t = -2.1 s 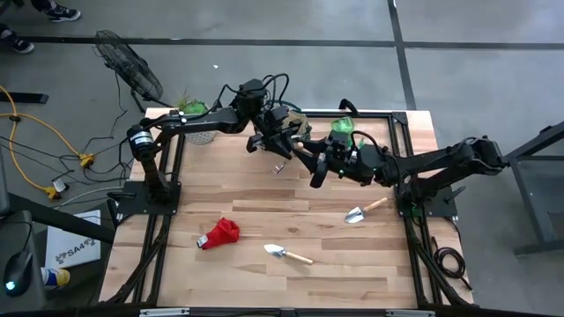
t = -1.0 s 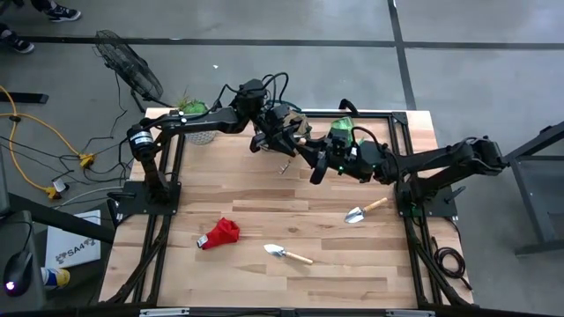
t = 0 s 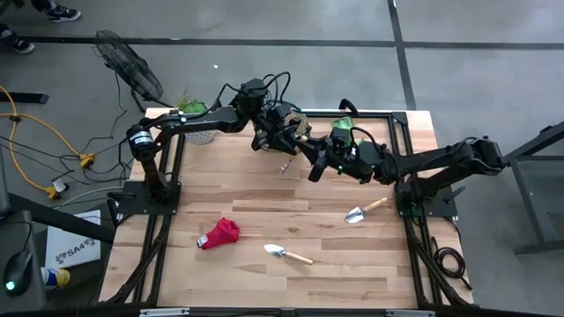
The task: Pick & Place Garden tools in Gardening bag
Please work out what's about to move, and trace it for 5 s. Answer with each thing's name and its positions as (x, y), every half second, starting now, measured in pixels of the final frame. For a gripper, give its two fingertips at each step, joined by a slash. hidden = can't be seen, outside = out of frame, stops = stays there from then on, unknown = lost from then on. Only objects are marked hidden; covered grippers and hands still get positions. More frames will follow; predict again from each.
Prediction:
robot's left gripper: (300, 151)/(296, 154) (285, 130)/(281, 133) (263, 133)/(262, 138) (235, 132)/(237, 137) (222, 144)/(224, 148) stops
robot's right gripper: (296, 141)/(298, 139) (301, 146)/(303, 144) (300, 142)/(303, 141) (279, 135)/(282, 133) (282, 122)/(285, 120) (279, 121)/(282, 120) (279, 118)/(282, 117) (282, 112)/(285, 111) (281, 114)/(284, 113) (283, 118)/(286, 117) (279, 120)/(285, 118)

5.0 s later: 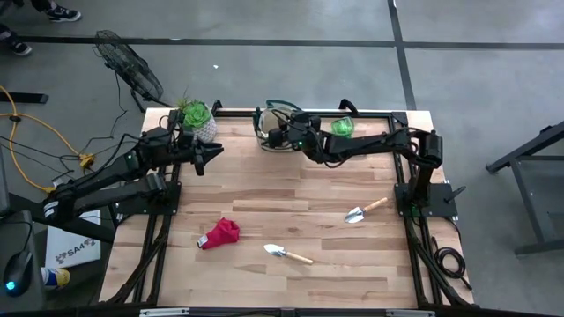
robot's right gripper: (279, 120)/(285, 118) (278, 115)/(281, 113) (290, 127)/(290, 127) (287, 137)/(287, 136) (289, 137)/(290, 137) (284, 136)/(284, 136) (282, 128)/(282, 128) (282, 123)/(282, 123) (318, 117)/(318, 117) (340, 126)/(347, 124) (341, 140)/(354, 137)

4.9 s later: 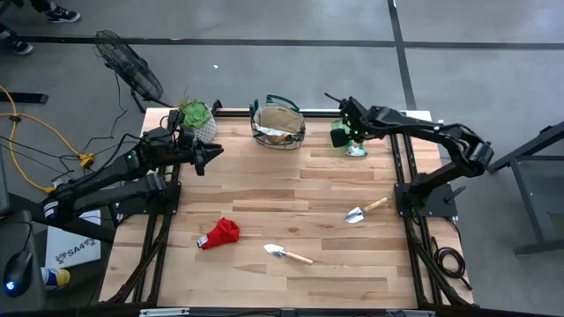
green spray bottle: (347, 136) (347, 136) (347, 136) (346, 137) (343, 138) (333, 121) (313, 95) (291, 91) (276, 99) (277, 104) (278, 110)
robot's right gripper: (341, 139)/(354, 136) (339, 141)/(352, 137) (337, 148)/(350, 143) (339, 147)/(348, 144) (341, 149)/(346, 147) (329, 137)/(334, 135) (307, 104)/(311, 99) (279, 106)/(282, 101) (272, 113)/(275, 108) (275, 115)/(279, 110) (281, 122)/(284, 117)

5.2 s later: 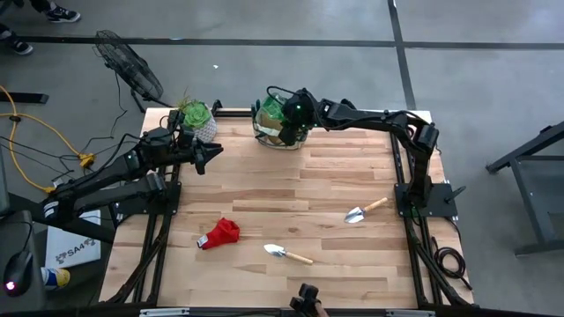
robot's right gripper: (281, 123)/(285, 117) (281, 124)/(286, 115) (279, 115)/(284, 107) (271, 94)/(271, 94) (268, 101)/(268, 101) (270, 109)/(270, 109) (271, 107)/(271, 107) (279, 115)/(279, 115) (281, 121)/(281, 121) (297, 120)/(297, 120) (303, 112)/(303, 112)

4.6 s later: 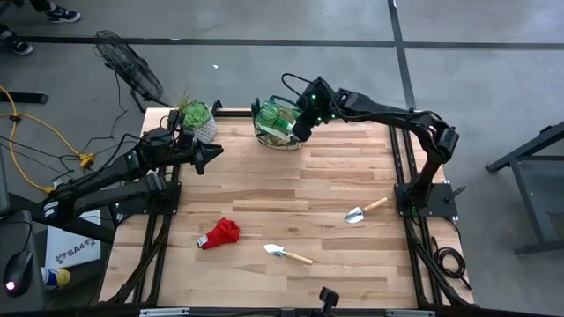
green spray bottle: (276, 120) (276, 120) (276, 120) (276, 120) (276, 120) (281, 122) (281, 141) (282, 160) (283, 170) stops
beige gardening bag with green handles: (280, 124) (280, 124) (280, 124) (280, 124) (281, 124) (286, 126) (288, 145) (289, 164) (290, 174) stops
robot's right gripper: (297, 120)/(297, 120) (304, 111)/(304, 111) (307, 121)/(314, 120) (302, 125)/(309, 124) (303, 129)/(309, 128) (310, 129)/(310, 129) (325, 152)/(326, 152) (316, 175)/(316, 175) (314, 183)/(314, 183) (313, 182)/(314, 182) (312, 168)/(317, 163)

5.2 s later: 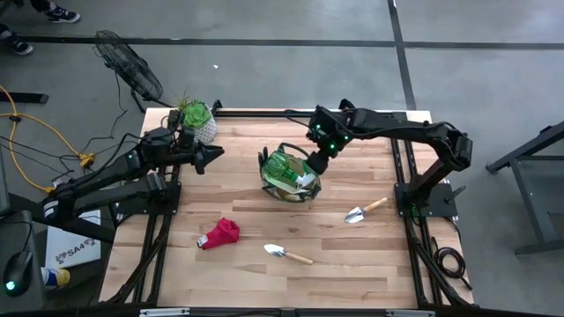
green spray bottle: (285, 171) (286, 170) (286, 170) (286, 169) (289, 168) (291, 168) (292, 168) (294, 150) (294, 138) stops
beige gardening bag with green handles: (290, 175) (291, 175) (291, 175) (292, 174) (294, 173) (298, 171) (299, 169) (299, 153) (299, 142) stops
robot's right gripper: (310, 165)/(315, 159) (309, 168)/(312, 161) (308, 168)/(311, 160) (310, 163)/(311, 160) (312, 157)/(312, 156) (312, 150)/(312, 150) (308, 152)/(309, 152) (311, 135)/(311, 135) (314, 129)/(315, 128) (310, 122)/(313, 121) (300, 114)/(306, 112)

